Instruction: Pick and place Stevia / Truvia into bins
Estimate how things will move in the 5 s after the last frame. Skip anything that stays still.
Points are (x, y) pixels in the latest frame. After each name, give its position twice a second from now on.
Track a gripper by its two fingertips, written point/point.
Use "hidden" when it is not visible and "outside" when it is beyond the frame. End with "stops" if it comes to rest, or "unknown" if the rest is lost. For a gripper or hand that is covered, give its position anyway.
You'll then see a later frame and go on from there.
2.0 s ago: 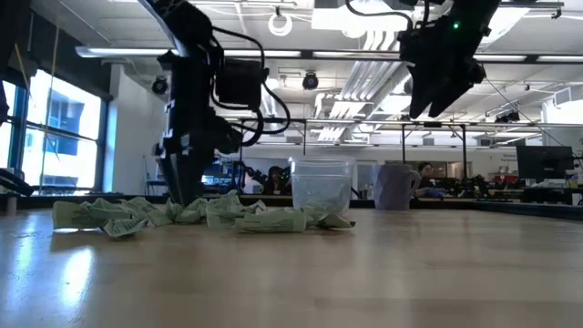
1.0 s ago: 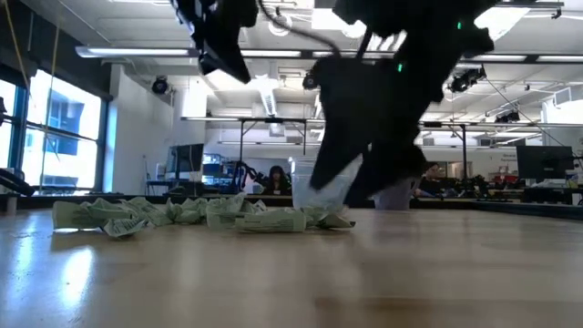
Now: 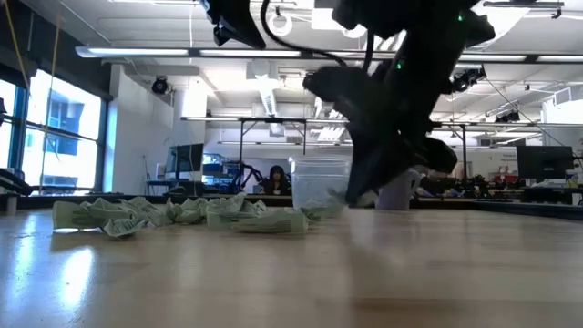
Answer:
green sweetener packet: (353, 198) (346, 130) (336, 136) (328, 178) (326, 204) stops
robot's left gripper: (263, 48)/(264, 46) (266, 70)/(269, 66) (265, 71)/(269, 67) (229, 90)/(232, 83) (199, 161)/(198, 159) (203, 208)/(198, 210) (206, 205)/(205, 205) (222, 186)/(217, 188) (209, 218)/(208, 219) (197, 186)/(192, 187) (181, 211)/(158, 214)
robot's right gripper: (353, 205)/(353, 205) (347, 135)/(347, 135) (322, 136)/(323, 136) (304, 121)/(326, 142) (302, 93)/(322, 121) (321, 18)/(340, 38) outside/(384, 11) (387, 8)/(402, 16) (388, 15)/(404, 23) stops

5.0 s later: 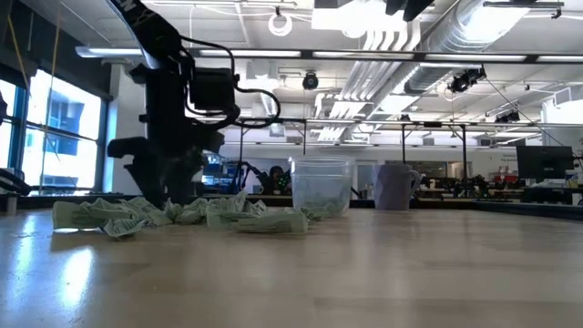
green sweetener packet: (169, 210) (221, 147) (263, 169) (304, 192) (315, 198) stops
green sweetener packet: (197, 209) (197, 209) (197, 209) (197, 209) (197, 209) (197, 209) (197, 209) (198, 209) (144, 203) (268, 148) (320, 190)
robot's left gripper: (181, 211)/(158, 214) (229, 151)/(228, 150) (333, 138)/(335, 136) (266, 101)/(271, 99) (209, 138)/(214, 127) (175, 182)/(172, 177) (185, 193)/(172, 195) (197, 222)/(183, 226) (145, 221)/(143, 222) (309, 106)/(310, 105) (291, 135)/(296, 132)
robot's right gripper: (392, 16)/(405, 24) (411, 17)/(419, 20) outside outside outside/(428, 3) (390, 28)/(402, 33) (392, 33)/(405, 40) (395, 35)/(407, 40) (409, 40)/(419, 42) (406, 43)/(416, 41) (410, 38)/(418, 39)

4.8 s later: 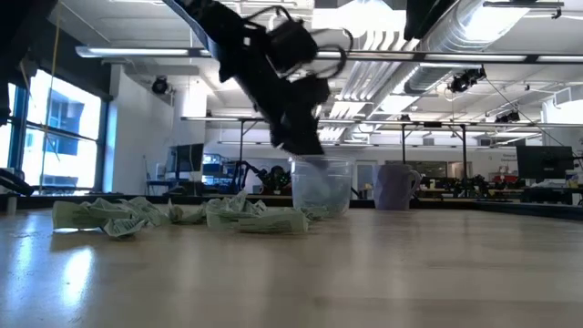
clear plastic tub: (322, 186) (322, 186) (322, 186) (322, 186) (322, 186) (322, 185) (320, 183) (312, 185) (307, 189) stops
green sweetener packet: (326, 204) (326, 204) (326, 204) (326, 204) hidden hidden hidden (316, 204) (311, 206) stops
green sweetener packet: (315, 198) (315, 198) (315, 198) (315, 198) hidden hidden hidden (306, 198) (302, 200) stops
green sweetener packet: (320, 188) (320, 194) (320, 194) (320, 194) hidden hidden hidden (312, 192) stops
green sweetener packet: (317, 211) (317, 211) (317, 211) (317, 211) (314, 214) (311, 217) (324, 218) (332, 160) (318, 161) (311, 188) (310, 190)
robot's left gripper: (325, 162)/(329, 160) (225, 141)/(224, 142) (234, 184)/(227, 189) (233, 191)/(228, 196) (201, 175)/(195, 170) (186, 128)/(182, 118) (177, 126)/(174, 117) (196, 118)/(193, 112) (193, 119)/(193, 112) (157, 149)/(154, 139) (153, 152)/(152, 143)
robot's right gripper: (409, 41)/(417, 41) (408, 38)/(416, 38) (409, 38)/(418, 39) (375, 38)/(385, 47) (320, 113)/(311, 121) (320, 216)/(301, 207) (323, 241)/(318, 239) (333, 106)/(333, 106) (308, 149)/(309, 150) (360, 148)/(354, 153) (296, 194)/(290, 192)

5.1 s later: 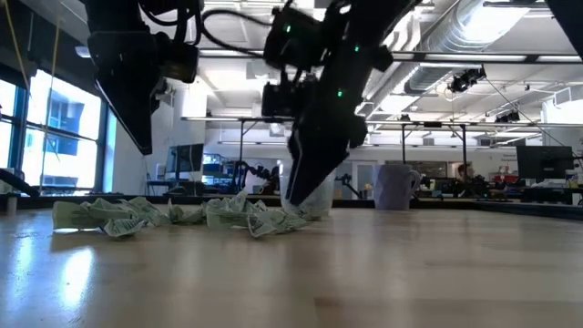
green sweetener packet: (299, 215) (302, 215) (301, 106) (304, 186) stops
green sweetener packet: (148, 210) (148, 210) (148, 210) (148, 210) (148, 210) (149, 210) (153, 202) (166, 173) (233, 179) (300, 185) (313, 187)
green sweetener packet: (115, 209) (115, 209) (115, 209) (115, 209) (115, 209) (118, 210) (130, 214) stops
robot's left gripper: (150, 152)/(148, 144) (145, 153)/(142, 146) (154, 151)/(151, 142) (140, 152)/(139, 141) (118, 146)/(103, 138) (155, 194)/(123, 201) (153, 216)/(146, 217) (157, 162)/(155, 162) (272, 135)/(272, 135) (264, 150)/(263, 154) (201, 108)/(201, 96)
robot's right gripper: (296, 206)/(291, 203) (305, 227)/(306, 225) (301, 117)/(301, 117) (303, 149)/(308, 154) (350, 150)/(342, 154) (360, 157)/(353, 162) (367, 155)/(363, 155) (392, 98)/(393, 97) (402, 92)/(404, 92) (410, 95)/(412, 95) (338, 107)/(330, 118)

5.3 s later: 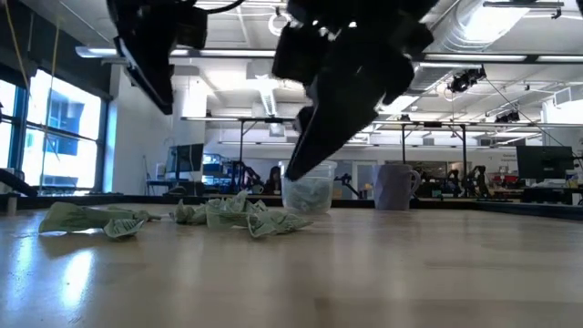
green sweetener packet: (288, 221) (300, 219) (314, 154) (315, 131) (311, 162) (307, 188) stops
green sweetener packet: (135, 215) (135, 215) (135, 215) (135, 215) (136, 215) (141, 214) (173, 195) (255, 133) (300, 174) (305, 186) (305, 186)
green sweetener packet: (230, 218) (238, 219) (245, 221) stops
robot's left gripper: (169, 113)/(170, 101) (147, 115)/(140, 104) (149, 117)/(144, 111) (156, 116)/(154, 112) (127, 170)/(134, 163) (119, 215)/(133, 216) (160, 219)/(161, 220) (261, 127)/(262, 127) (305, 153)/(313, 147) (217, 126)/(223, 120) (158, 145)/(164, 137)
robot's right gripper: (297, 172)/(289, 181) (305, 246)/(296, 242) (308, 123)/(308, 123) (309, 130)/(314, 134) (369, 111)/(371, 114) (389, 136)/(397, 140) (385, 134)/(395, 139) (388, 128)/(397, 131) (430, 108)/(436, 108) (378, 118)/(381, 129) (292, 163)/(287, 170)

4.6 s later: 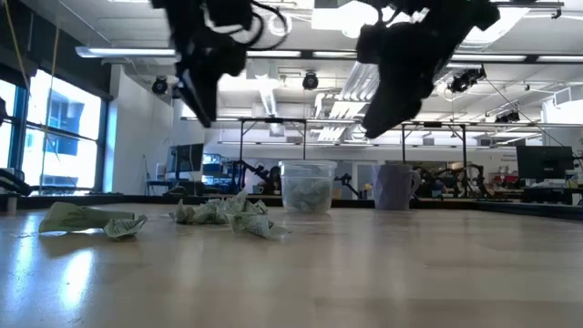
green sweetener packet: (246, 221) (246, 221) (249, 219) (268, 152) (296, 130) (306, 155) (306, 174) (305, 182) stops
robot's left gripper: (208, 126)/(214, 120) (149, 147)/(154, 139) (118, 135)/(117, 127) (115, 131)/(114, 125) (143, 121)/(144, 114) (142, 122)/(145, 114) (144, 122)/(148, 114) (143, 122)/(147, 114) (133, 129)/(128, 121) (105, 161)/(80, 147) (91, 189)/(57, 180)
robot's right gripper: (365, 128)/(366, 139) (265, 163)/(261, 171) (258, 234)/(251, 227) (283, 178)/(283, 178) (319, 139)/(319, 139) (310, 160)/(311, 160) (308, 184)/(309, 184) (299, 149)/(302, 149) (325, 127)/(324, 131) (488, 98)/(474, 99) outside

